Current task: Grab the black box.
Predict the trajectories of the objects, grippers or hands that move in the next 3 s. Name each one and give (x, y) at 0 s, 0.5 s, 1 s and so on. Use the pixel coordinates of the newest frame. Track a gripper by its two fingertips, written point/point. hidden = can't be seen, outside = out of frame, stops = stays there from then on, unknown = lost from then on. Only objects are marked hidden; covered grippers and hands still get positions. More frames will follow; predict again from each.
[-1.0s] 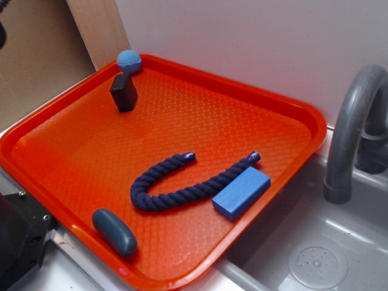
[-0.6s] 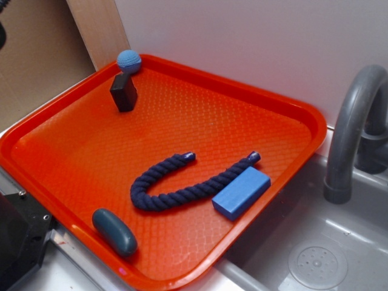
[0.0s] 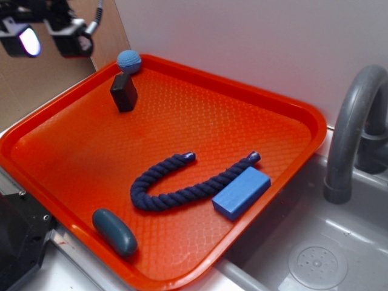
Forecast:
black box: (124, 92) (124, 92) (125, 91) (120, 78) (109, 57) (99, 37) (92, 24)
robot's right gripper: (25, 49)/(67, 51) (69, 82)/(108, 79) (107, 96)/(142, 95) (115, 90)/(151, 89) (119, 94)/(153, 97) (121, 79)/(140, 83) (91, 9)/(105, 18)

